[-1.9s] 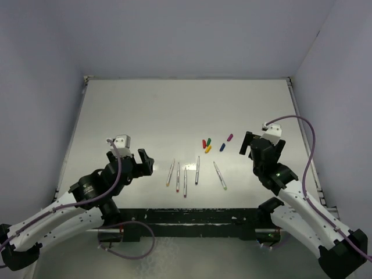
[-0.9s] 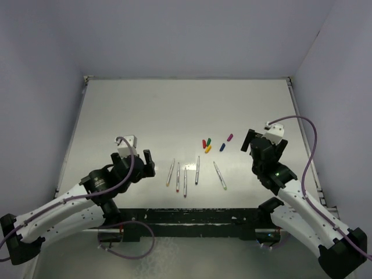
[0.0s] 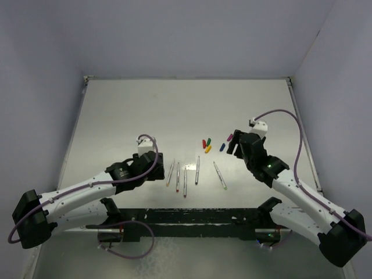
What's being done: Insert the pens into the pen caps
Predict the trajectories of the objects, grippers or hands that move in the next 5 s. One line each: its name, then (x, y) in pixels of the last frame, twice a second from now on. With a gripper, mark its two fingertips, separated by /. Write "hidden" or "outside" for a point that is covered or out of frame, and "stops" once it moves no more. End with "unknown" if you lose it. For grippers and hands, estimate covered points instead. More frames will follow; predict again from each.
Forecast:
robot's left gripper: (150, 170)/(163, 170) (155, 172)/(166, 173) (162, 170)/(168, 171) (167, 172)/(173, 173) (165, 171)/(172, 173) (166, 172)/(173, 174) (166, 173)/(173, 175) (166, 172)/(173, 174) (165, 173)/(172, 175) (169, 170)/(174, 172) (170, 171)/(173, 172)
robot's right gripper: (230, 143)/(246, 146) (220, 143)/(240, 146) (222, 140)/(242, 143) (224, 138)/(244, 142) (224, 139)/(244, 143) (223, 140)/(244, 143) (224, 139)/(245, 143) (225, 141)/(245, 145) stops

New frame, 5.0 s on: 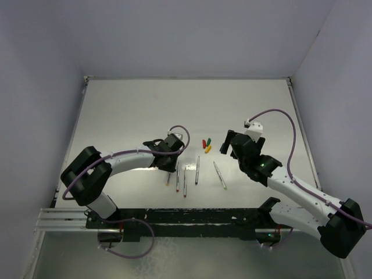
white pen with yellow end: (170, 172) (170, 172) (170, 171) (163, 164) (157, 165) (163, 170) (164, 170) stops
robot's left gripper: (170, 171)/(173, 172) (168, 175)/(171, 176) (169, 177)/(169, 177) (163, 172)/(163, 172) (157, 169)/(157, 169) (163, 174)/(163, 174) (164, 175)/(164, 175) stops
robot's right gripper: (227, 143)/(247, 147) (228, 142)/(249, 147) (230, 141)/(246, 145) (231, 142)/(238, 144) (213, 144)/(218, 144) (202, 142)/(209, 142) (206, 145)/(212, 146) (207, 148)/(212, 149) (205, 147)/(211, 148) (208, 148)/(213, 149) (209, 148)/(214, 150)

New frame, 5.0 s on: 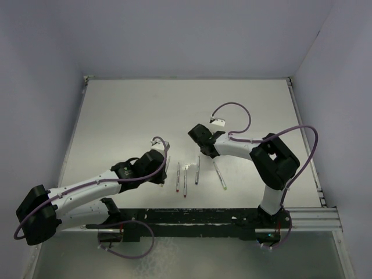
white pen with yellow end: (166, 171) (166, 171) (166, 171) (166, 171) (179, 165) (191, 164) (199, 163) stops
yellow pen cap: hidden hidden hidden hidden (206, 135) (204, 135) (205, 138) (204, 138) (203, 139) (202, 141) (201, 143)
robot's left gripper: (166, 176)/(166, 176) (165, 176)/(165, 176) (165, 176)/(165, 176) (165, 176)/(165, 176) (179, 169)/(179, 169) (192, 170)/(192, 170) (200, 168)/(200, 168) (202, 170)/(202, 170) (201, 169)/(201, 169) stops
robot's right gripper: (209, 148)/(214, 149) (208, 147)/(212, 148) (211, 148)/(211, 149) (213, 147)/(213, 147) (207, 135)/(207, 135) (204, 134)/(204, 133) (205, 136)/(206, 136) (204, 136)/(205, 136) (203, 137)/(203, 137) stops

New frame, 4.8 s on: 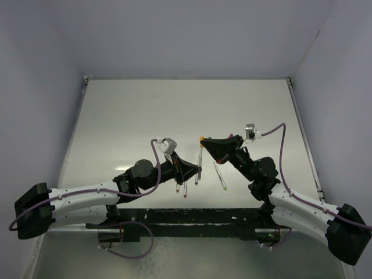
white pen with yellow end: (200, 163) (198, 162) (196, 162) (195, 161) (193, 159) (189, 158) (184, 150) (163, 140) (163, 136) (161, 138) (161, 140)
yellow pen cap: (202, 142) (198, 145) (196, 147) (195, 147) (192, 146) (188, 147) (182, 137) (160, 126) (162, 123) hidden hidden
robot's left gripper: (201, 168)/(201, 168) (199, 165)/(199, 165) (196, 165)/(196, 165) (197, 162)/(197, 162) (193, 162)/(193, 162) (190, 162)/(190, 162) (185, 153)/(185, 153) (165, 144)/(165, 144) (162, 141)/(162, 141) (162, 142)/(162, 142) (160, 143)/(162, 143)
robot's right gripper: (202, 139)/(202, 139) (198, 143)/(198, 143) (196, 147)/(196, 146) (194, 146)/(194, 146) (191, 147)/(191, 147) (187, 148)/(187, 148) (184, 152)/(190, 147) (194, 150)/(210, 143) (201, 148)/(220, 144) (204, 151)/(224, 148) (204, 153)/(224, 150)

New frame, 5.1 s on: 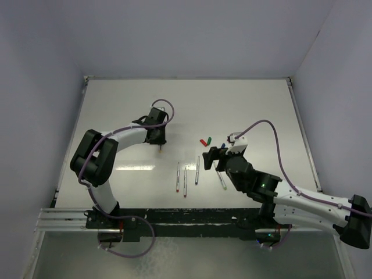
white pen with red end: (178, 177) (178, 177) (178, 177) (178, 177) (178, 177) (177, 177) (176, 177) (173, 179) (169, 180) (170, 173) (169, 174)
robot's left gripper: (160, 143)/(163, 143) (157, 138)/(163, 138) (163, 148)/(169, 148) (171, 175)/(178, 177) (173, 179)/(180, 181) (173, 179)/(179, 181) (173, 180)/(177, 181) (174, 182)/(174, 182) (169, 182)/(169, 182) (170, 178)/(170, 178) (171, 177)/(171, 177)
robot's right gripper: (204, 153)/(224, 150) (204, 149)/(225, 146) (231, 127)/(250, 132) (230, 136)/(248, 141) (231, 137)/(248, 143) (230, 137)/(247, 142) (230, 137)/(246, 141) (229, 135)/(246, 139) (218, 134)/(232, 134) (204, 133)/(214, 130) (199, 140)/(207, 136)

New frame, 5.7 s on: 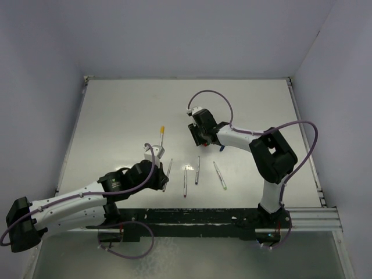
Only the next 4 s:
white pen with red end: (168, 175) (164, 176) (164, 174) (164, 174) (164, 174) (168, 172) (178, 164) (185, 157) (186, 154)
red pen cap: (203, 142) (203, 142) (203, 142) (203, 142) (204, 143) (204, 138) (201, 128) (194, 131) (190, 127)
robot's left gripper: (168, 179)/(168, 179) (164, 179)/(164, 179) (164, 177)/(164, 177) (164, 177)/(164, 177) (164, 177)/(164, 177) (165, 177)/(165, 177) (179, 167)/(179, 167) (187, 160)/(187, 160) (187, 158)/(187, 158)
robot's right gripper: (197, 140)/(203, 137) (198, 140)/(204, 137) (199, 140)/(205, 137) (200, 141)/(206, 140) (203, 140)/(204, 140) (204, 140)/(204, 140) (202, 124)/(202, 124) (193, 127)/(193, 127) (190, 121)/(190, 121)

